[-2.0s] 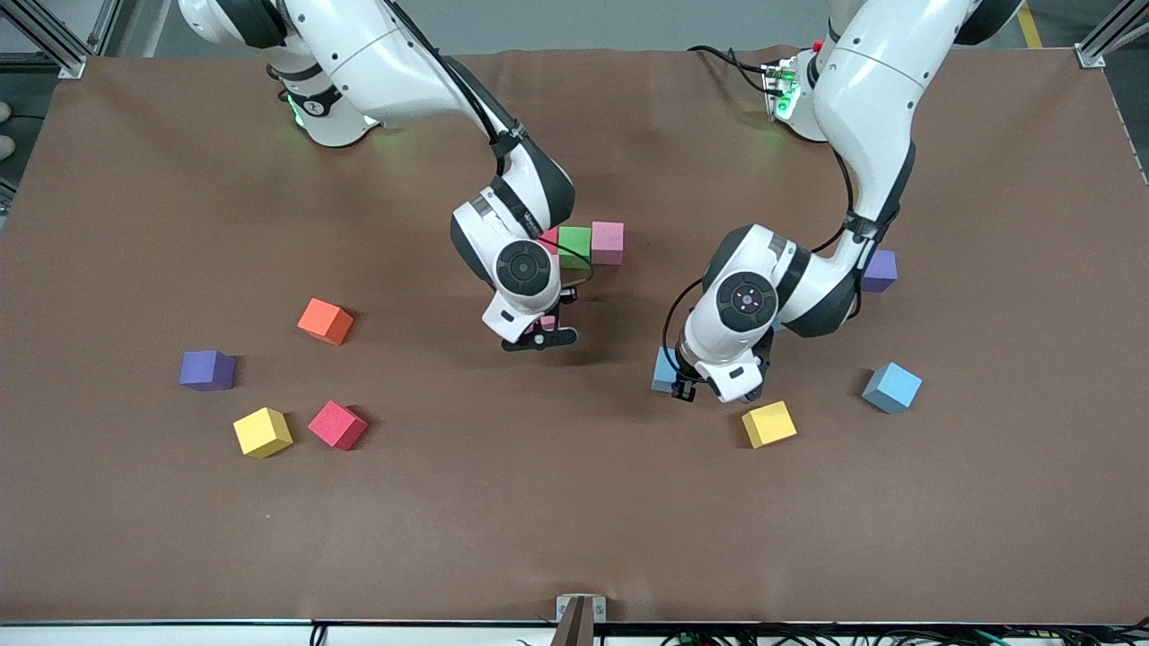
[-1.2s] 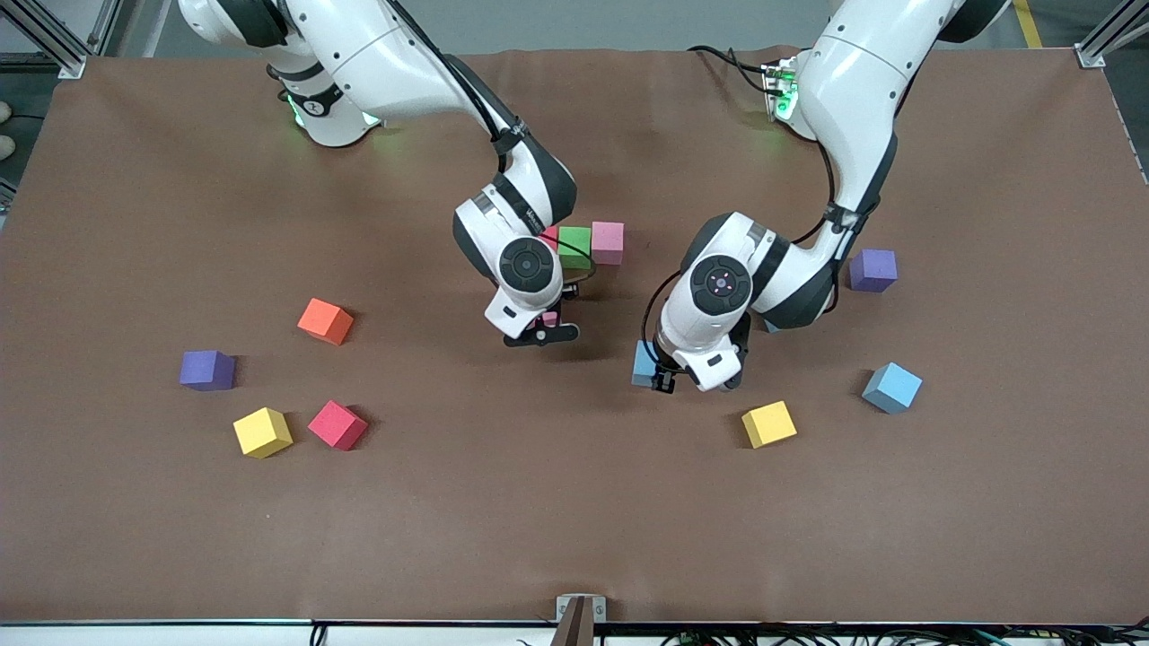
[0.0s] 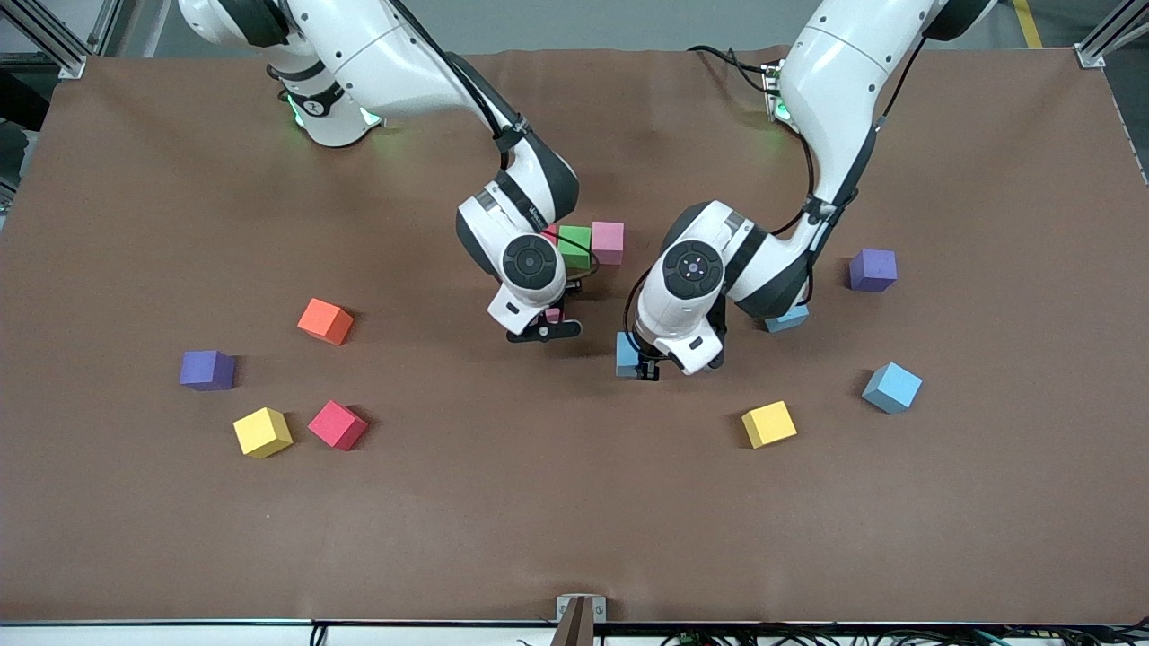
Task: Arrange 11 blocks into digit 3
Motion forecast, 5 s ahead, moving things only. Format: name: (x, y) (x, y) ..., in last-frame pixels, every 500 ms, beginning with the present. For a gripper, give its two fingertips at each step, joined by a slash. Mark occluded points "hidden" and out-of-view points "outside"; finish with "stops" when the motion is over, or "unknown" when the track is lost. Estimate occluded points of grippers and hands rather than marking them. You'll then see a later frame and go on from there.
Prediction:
light blue cube: (632, 355) (619, 350) (619, 350) (616, 348) (614, 346) (596, 329) (580, 311) (574, 306) stops
robot's left gripper: (642, 369)/(644, 340) (629, 363)/(629, 334) (628, 363)/(628, 334) (626, 361)/(626, 333) (624, 360)/(625, 331) (608, 343)/(605, 315) (587, 319)/(585, 293) stops
robot's right gripper: (531, 296)/(558, 293) (529, 296)/(557, 293) (528, 297)/(556, 294) (525, 298)/(557, 295) (509, 296)/(557, 292) (407, 339)/(459, 347) (323, 395)/(367, 415) (305, 406)/(346, 429) (310, 414)/(349, 439) stops

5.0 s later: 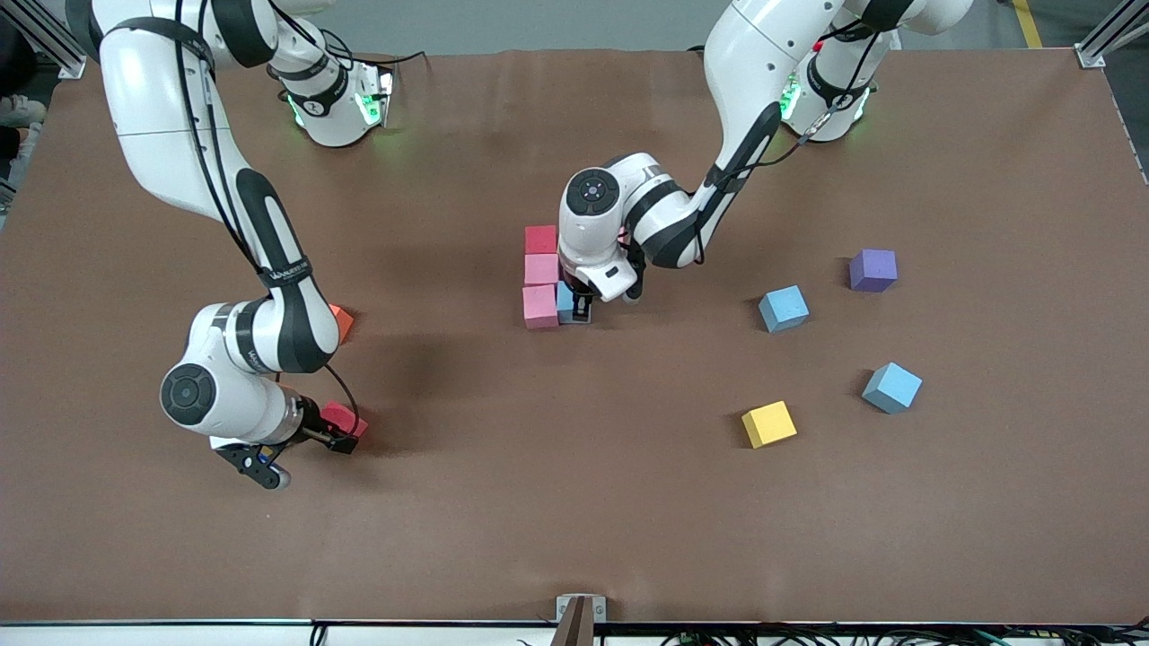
red cube: (338, 425) (340, 427) (367, 429) (400, 426) (460, 401) (497, 386) (519, 370) (527, 360) (533, 351) stops
robot's left gripper: (580, 315)/(583, 289) (579, 315)/(582, 290) (577, 318)/(580, 293) (577, 321)/(580, 292) (578, 324)/(586, 282) (649, 334)/(663, 286) (784, 396)/(813, 353) (773, 428)/(814, 400) (759, 440)/(801, 417) (753, 437)/(795, 418) (737, 435)/(759, 414)
robot's right gripper: (315, 418)/(352, 441) (318, 424)/(344, 442) (324, 430)/(346, 444) (386, 428)/(411, 438) (442, 406)/(470, 411) (477, 390)/(506, 392) (501, 374)/(529, 374) (516, 358)/(543, 356) (520, 351)/(547, 349) stops

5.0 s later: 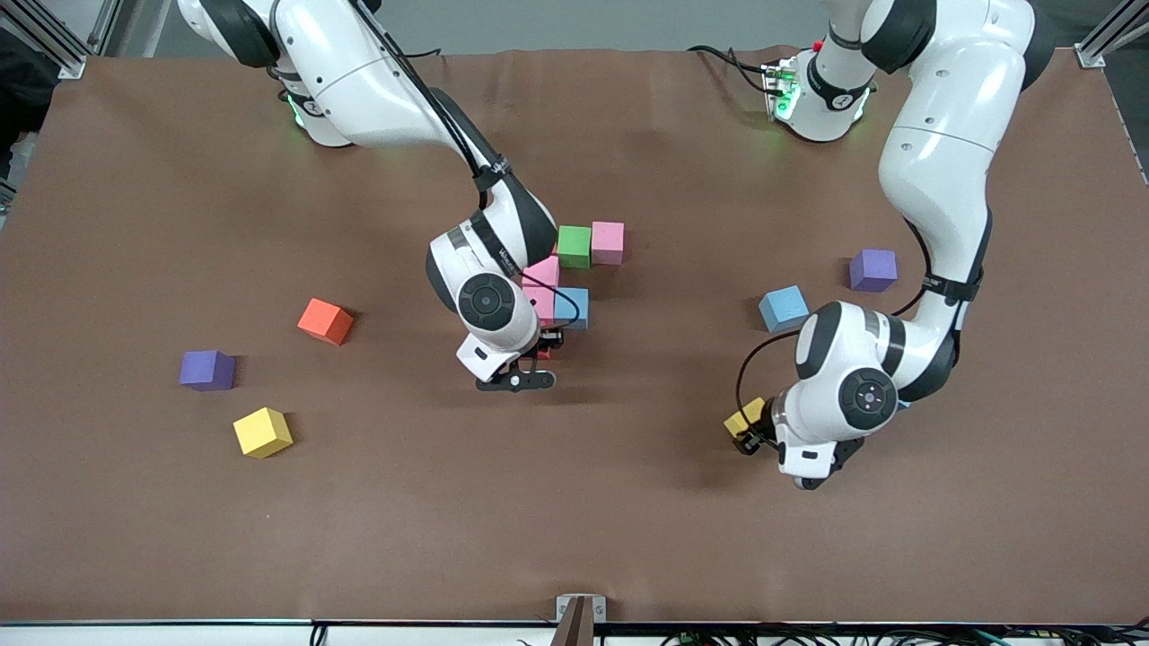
yellow cube: (750, 424) (704, 382) (658, 344) (623, 323) (618, 316) (612, 314) stops
robot's left gripper: (742, 437)/(765, 417) (691, 396)/(700, 367) (662, 361)/(661, 332) (627, 336)/(622, 309) (622, 330)/(618, 304) (617, 329)/(613, 302) (610, 327)/(606, 300) (609, 327)/(605, 301) (608, 327)/(605, 301) (604, 331)/(602, 298) (603, 343)/(600, 301)

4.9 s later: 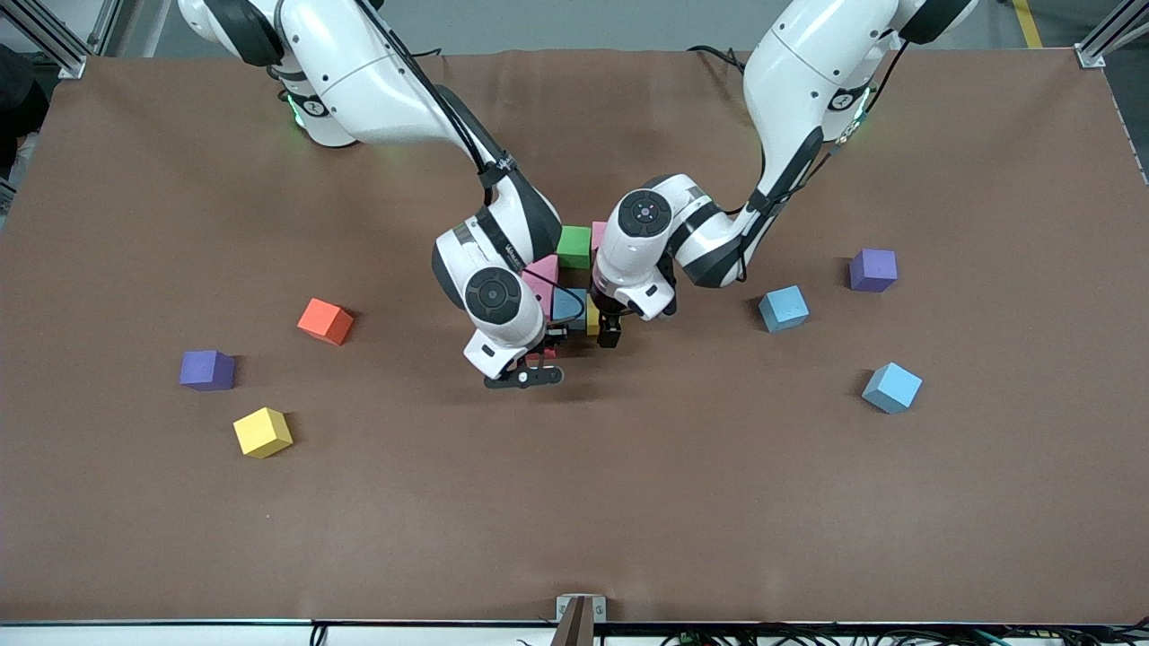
robot's left gripper: (602, 340)/(599, 298) (609, 342)/(607, 296) (650, 346)/(664, 296) (685, 359)/(726, 321) (769, 337)/(831, 314) (866, 269)/(942, 261) (916, 231)/(997, 226) (941, 214)/(1020, 211) (940, 212)/(1018, 210) (953, 195)/(1032, 191) (953, 195)/(1033, 191)
robot's right gripper: (523, 347)/(550, 344) (522, 347)/(549, 345) (520, 348)/(548, 346) (520, 349)/(548, 346) (520, 349)/(548, 346) (520, 349)/(547, 346) (504, 350)/(548, 347) (504, 353)/(550, 350) (499, 352)/(547, 348) (408, 375)/(461, 382) (286, 389)/(328, 416)

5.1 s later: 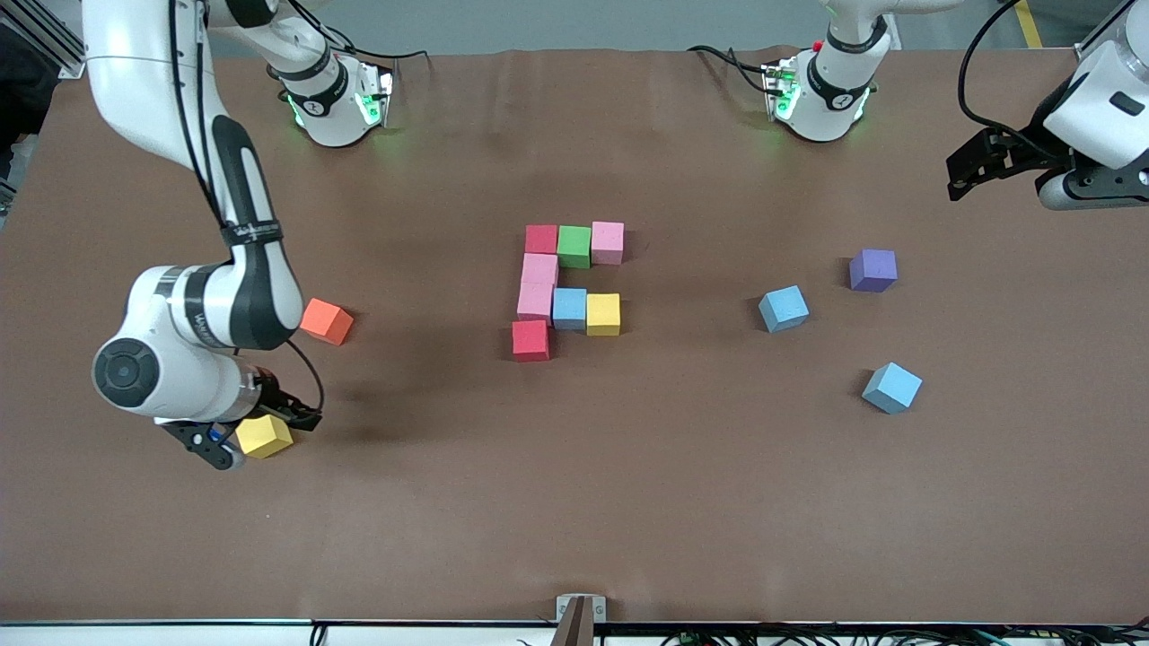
yellow cube: (262, 432) (262, 432) (262, 432) (262, 432) (262, 432) (262, 432) (264, 432) (295, 451) (393, 430) (473, 405) (512, 398)
robot's left gripper: (953, 195)/(1033, 191) (951, 195)/(1031, 191) (954, 198)/(1034, 193) (964, 209)/(1046, 204) (958, 221)/(1039, 216) (961, 224)/(1041, 218) (958, 238)/(1037, 233) (947, 245)/(1024, 241) (932, 251)/(1010, 250) (922, 279)/(998, 278) (911, 290)/(986, 290)
robot's right gripper: (276, 387)/(317, 415) (218, 411)/(265, 424) (217, 429)/(268, 414) (224, 436)/(273, 414) (226, 440)/(275, 417) (235, 437)/(277, 418) (243, 437)/(272, 423) (255, 453)/(282, 444) (374, 424)/(401, 423) (455, 393)/(482, 395) (496, 390)/(522, 390)

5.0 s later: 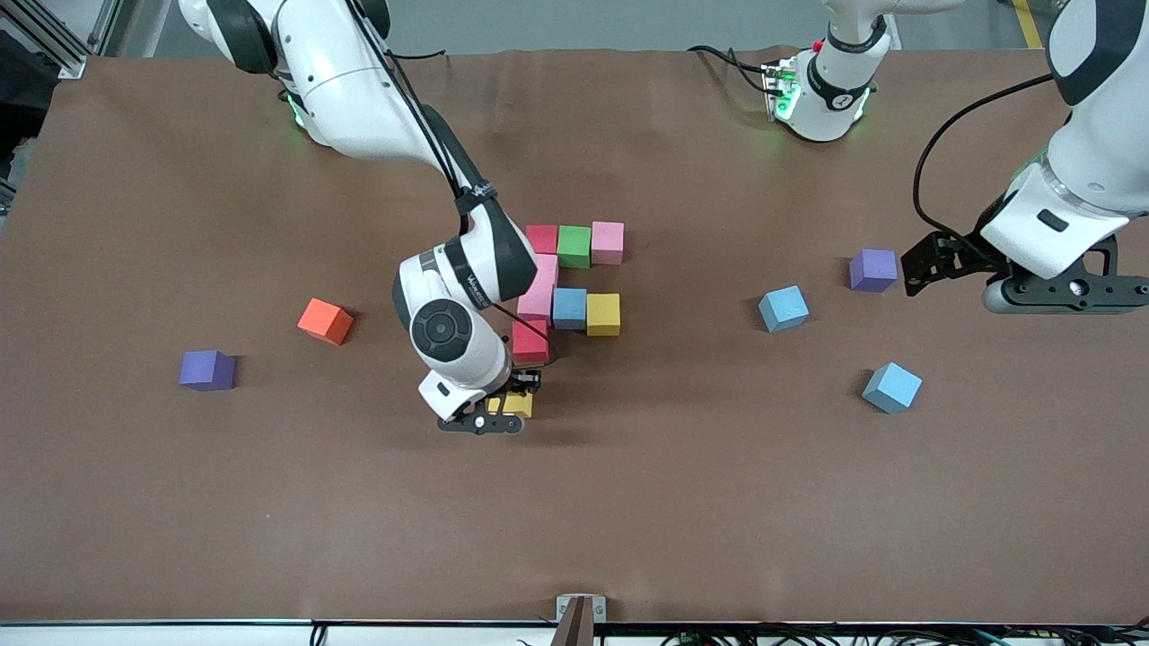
yellow cube: (513, 398) (524, 389) (526, 386) (528, 383) stops
light blue cube: (783, 309) (783, 309) (783, 309) (783, 309) (783, 309) (783, 309) (783, 309) (783, 309) (781, 309) (776, 327) (690, 366)
robot's left gripper: (911, 290)/(986, 291) (887, 285)/(961, 286) (889, 285)/(962, 285) (889, 286)/(962, 286) (906, 284)/(979, 283) (861, 323)/(923, 320) (808, 322)/(857, 314) (779, 322)/(822, 311) (767, 321)/(809, 311) (767, 338)/(794, 331) (689, 382)/(712, 366)
robot's right gripper: (497, 390)/(523, 390) (510, 382)/(536, 382) (513, 378)/(539, 378) (513, 377)/(540, 377) (515, 375)/(542, 375) (515, 375)/(542, 374) (516, 374)/(543, 373) (515, 372)/(542, 372) (509, 371)/(548, 371) (498, 371)/(547, 371) (432, 392)/(485, 399)

